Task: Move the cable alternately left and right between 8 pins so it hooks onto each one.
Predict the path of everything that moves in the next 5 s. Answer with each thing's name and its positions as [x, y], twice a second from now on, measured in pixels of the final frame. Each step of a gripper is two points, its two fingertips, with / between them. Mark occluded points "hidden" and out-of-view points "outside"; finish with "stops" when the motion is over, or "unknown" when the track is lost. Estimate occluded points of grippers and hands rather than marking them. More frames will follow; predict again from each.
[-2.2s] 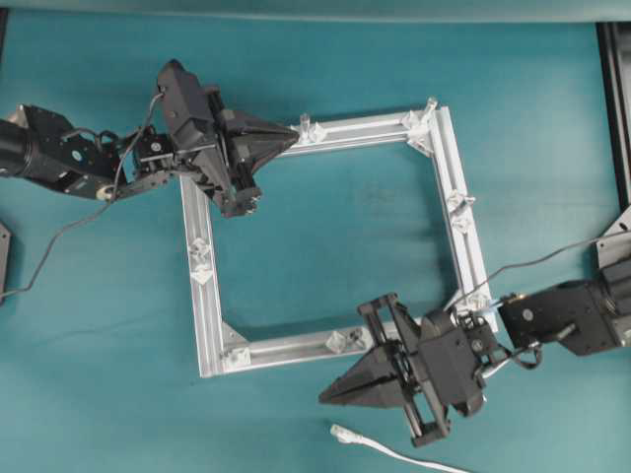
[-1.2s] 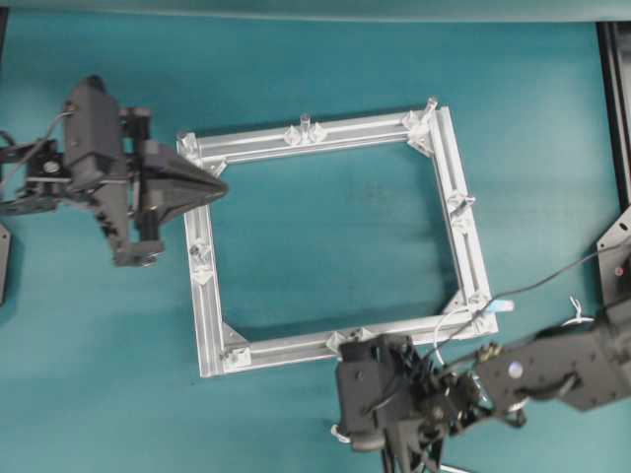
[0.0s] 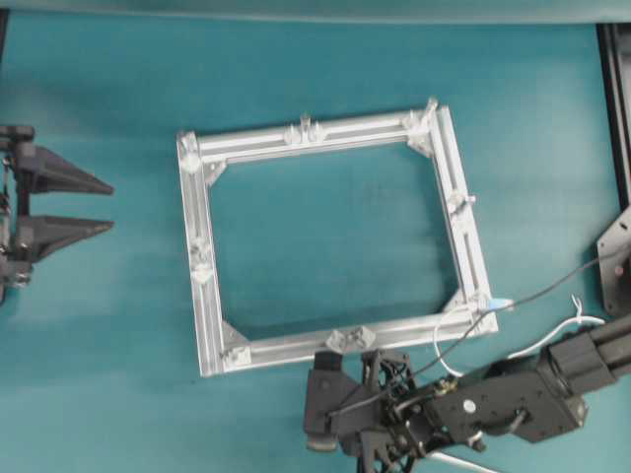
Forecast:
white cable: [505, 399] [511, 397] [519, 396] [511, 387] [504, 379] [485, 372] [468, 367] [454, 368] [435, 364] [427, 357] [422, 352]
robot's left gripper: [110, 182]/[110, 230] [73, 194]/[70, 242] [73, 197]/[70, 245] stops
robot's right gripper: [346, 443]/[347, 424] [352, 443]/[353, 426] [388, 422]/[392, 405] [372, 306]/[383, 294] [316, 284]/[327, 273] [267, 327]/[275, 311] [250, 409]/[255, 391] [218, 455]/[223, 437] [151, 387]/[158, 370] [148, 324]/[158, 309] [183, 308]/[193, 294]

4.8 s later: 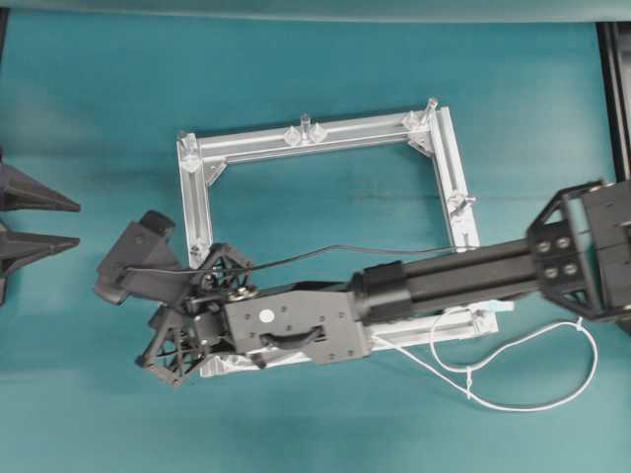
white cable: [425, 354] [419, 351] [397, 340] [382, 331] [373, 329] [346, 327] [328, 323] [321, 318] [316, 311] [313, 303] [309, 293]
robot's right gripper: [167, 314]/[177, 300] [218, 289]/[229, 276] [248, 238]/[259, 227] [196, 200]/[207, 188] [155, 203]/[165, 191] [128, 169]/[140, 158] [143, 117]/[155, 107] [168, 104]/[180, 95] [203, 122]/[215, 113] [235, 177]/[246, 166] [274, 194]/[285, 183]

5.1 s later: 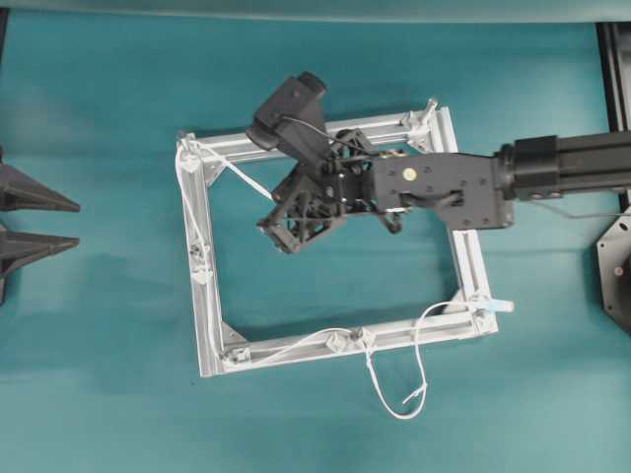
white cable: [308, 291] [306, 288] [304, 277] [301, 263] [299, 250] [299, 242] [301, 234] stops
robot's right gripper: [279, 201]/[289, 190] [280, 226]/[289, 214] [294, 240]/[302, 227] [377, 175]/[387, 163] [415, 131]/[426, 119] [429, 97]/[439, 85] [433, 88]/[444, 75] [458, 123]/[469, 113] [456, 141]/[467, 134] [450, 146]/[462, 142] [436, 155]/[468, 145]

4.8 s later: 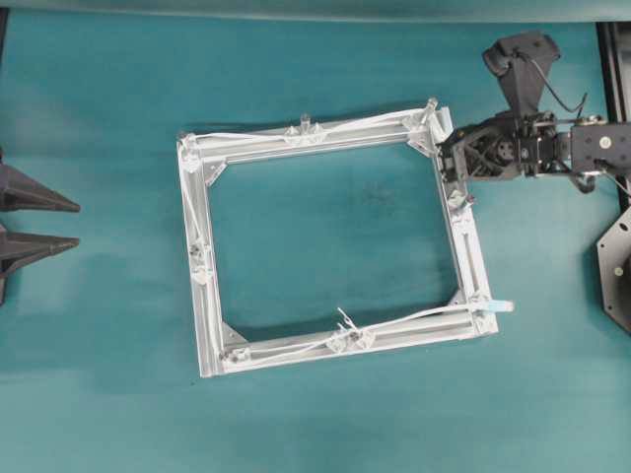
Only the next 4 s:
robot's right gripper: [442, 152]/[464, 145] [435, 153]/[467, 143] [432, 186]/[461, 176] [499, 172]/[520, 154] [516, 200]/[522, 158] [543, 227]/[542, 179] [546, 260]/[539, 213] [547, 264]/[540, 216] unknown

